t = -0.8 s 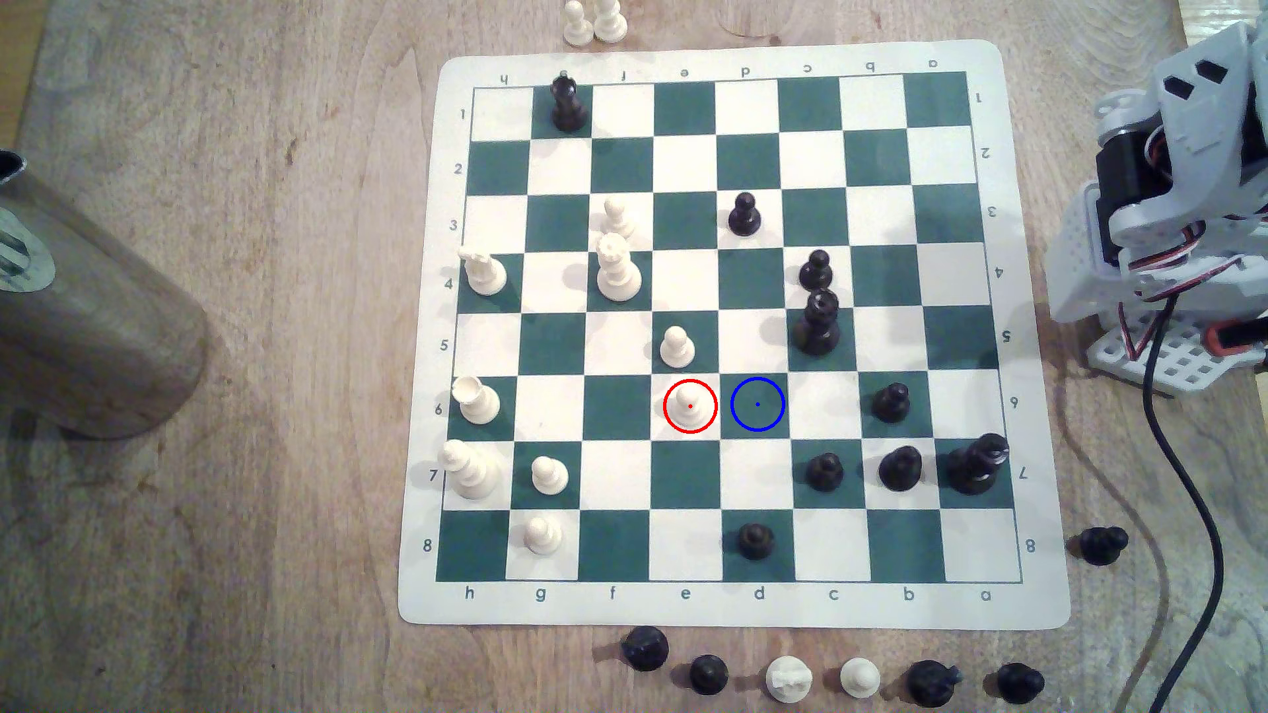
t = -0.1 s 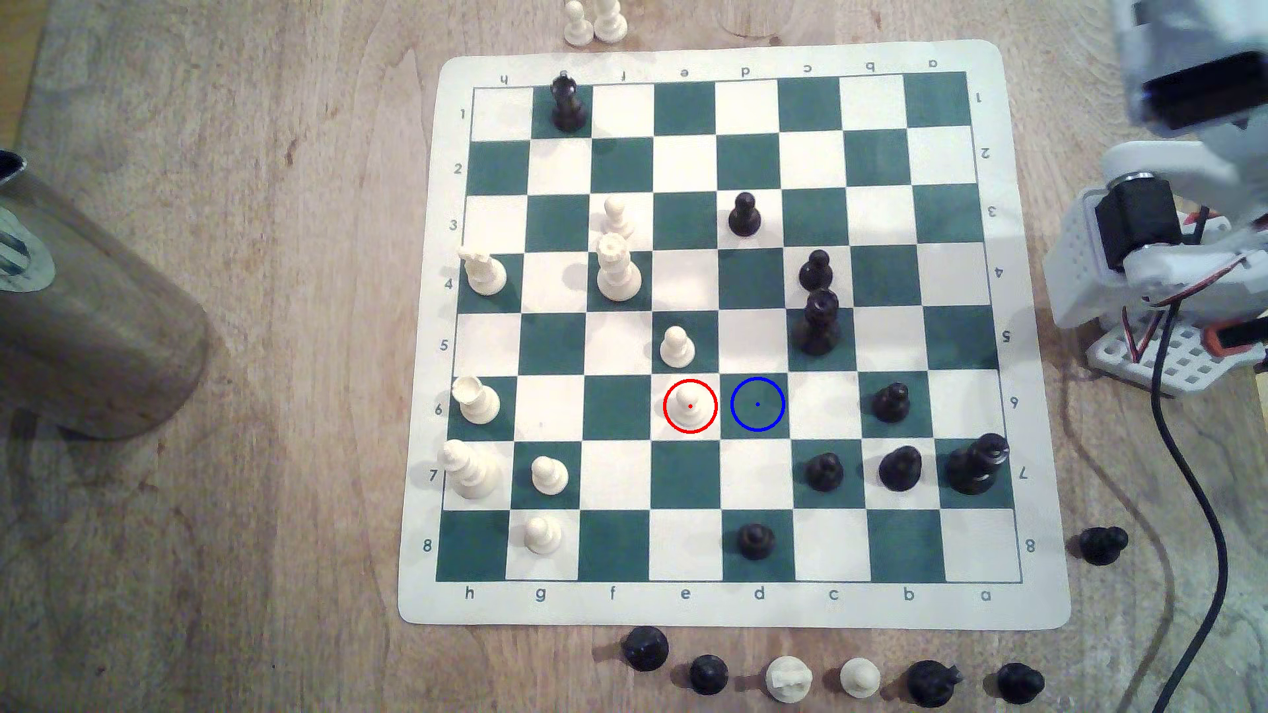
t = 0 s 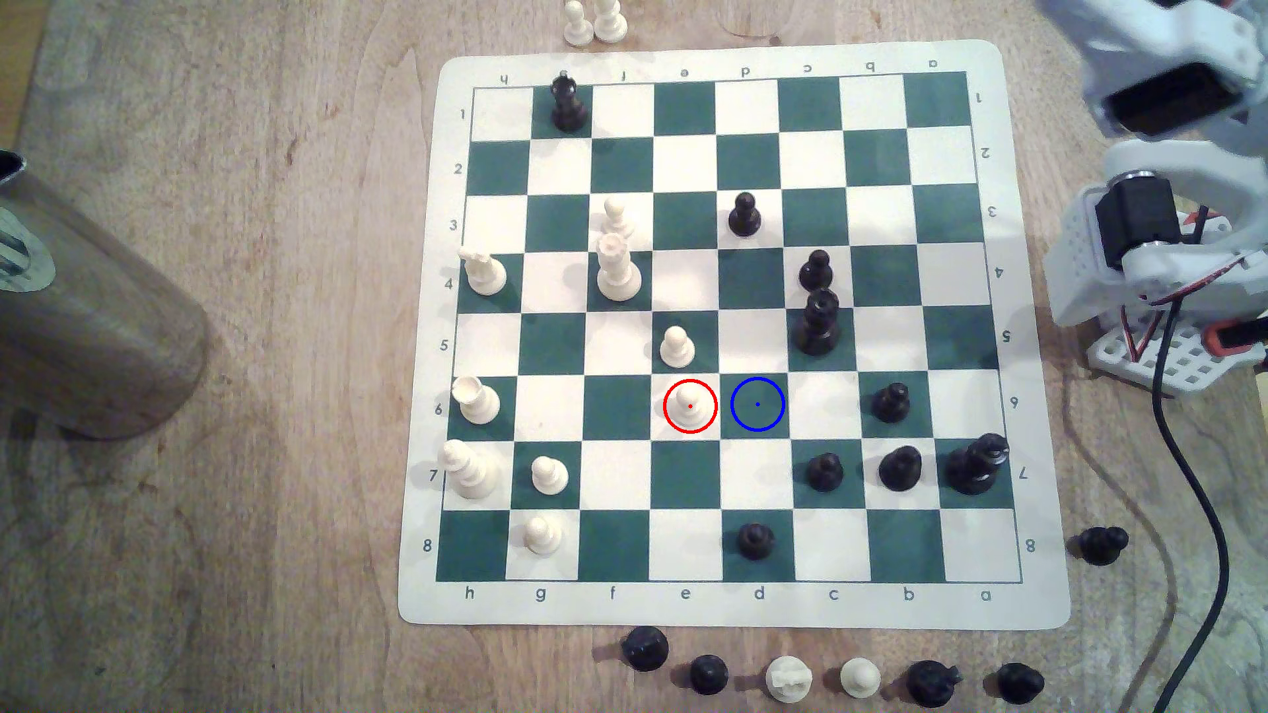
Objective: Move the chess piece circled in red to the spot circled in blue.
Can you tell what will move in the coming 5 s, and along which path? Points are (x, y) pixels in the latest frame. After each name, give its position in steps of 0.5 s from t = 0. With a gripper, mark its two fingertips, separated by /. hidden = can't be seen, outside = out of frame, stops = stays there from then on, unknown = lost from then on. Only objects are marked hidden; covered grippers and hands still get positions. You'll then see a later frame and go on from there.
white pawn: (689, 406) (689, 406) (689, 406) (689, 406) (689, 406) (689, 406) (689, 406) (689, 406) (689, 398) (707, 374) (741, 385)
gripper: outside (820, 207)/(820, 206) (741, 276)/(741, 271) (672, 321)/(675, 296) (683, 369)/(684, 340) (673, 399)/(674, 370) (680, 420)/(680, 395) (679, 428)/(678, 403) (676, 428)/(676, 416) (680, 362)/(680, 349) (765, 414)/(763, 401)

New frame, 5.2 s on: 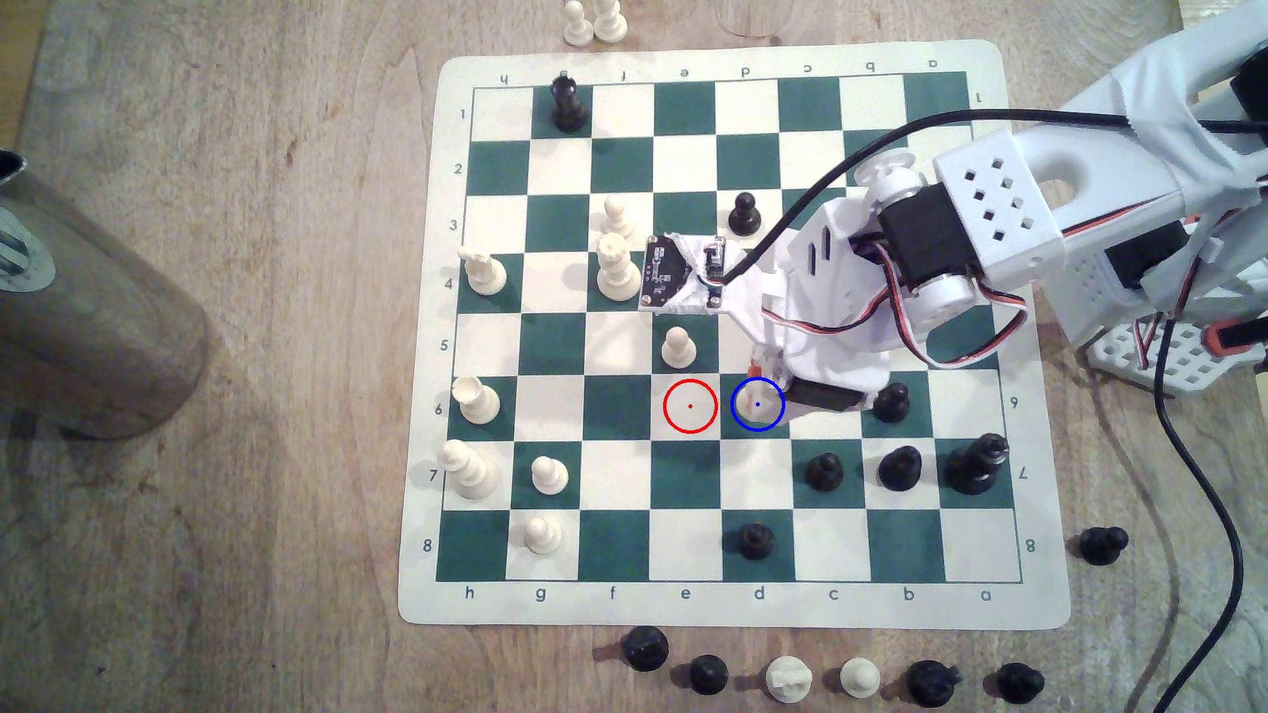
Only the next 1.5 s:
gripper: (753, 420)/(751, 407) (746, 422)/(744, 410) (745, 420)/(743, 408) (756, 420)/(748, 371)

